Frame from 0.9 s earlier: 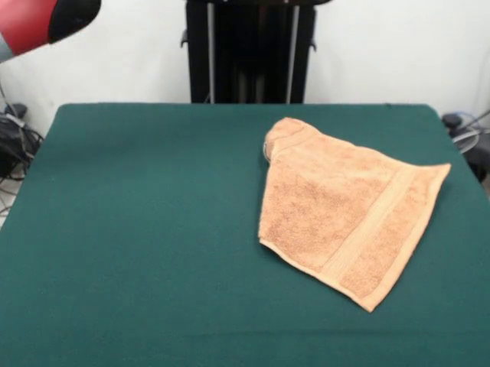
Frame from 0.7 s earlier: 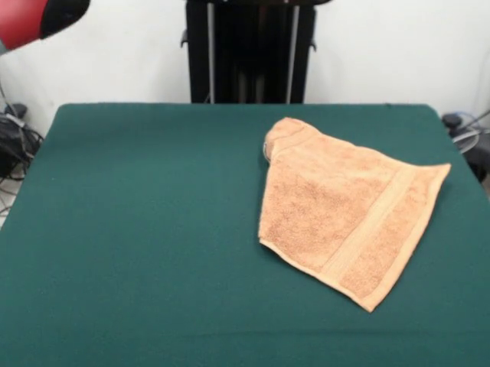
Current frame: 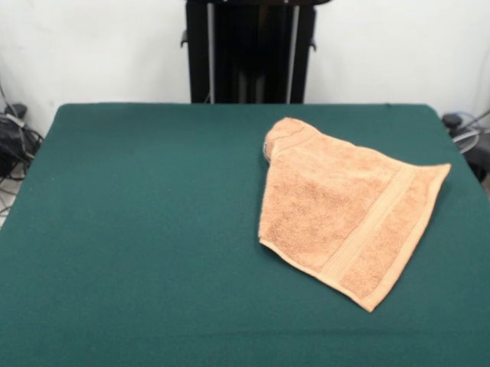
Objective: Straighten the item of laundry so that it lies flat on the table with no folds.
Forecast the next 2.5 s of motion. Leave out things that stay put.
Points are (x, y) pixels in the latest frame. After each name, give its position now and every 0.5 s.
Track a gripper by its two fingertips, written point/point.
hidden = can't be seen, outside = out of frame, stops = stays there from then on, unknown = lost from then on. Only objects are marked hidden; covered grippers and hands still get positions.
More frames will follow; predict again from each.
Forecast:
gripper: outside outside outside (4, 159)/outside (63, 145)/(35, 139) (118, 155)/(91, 149)

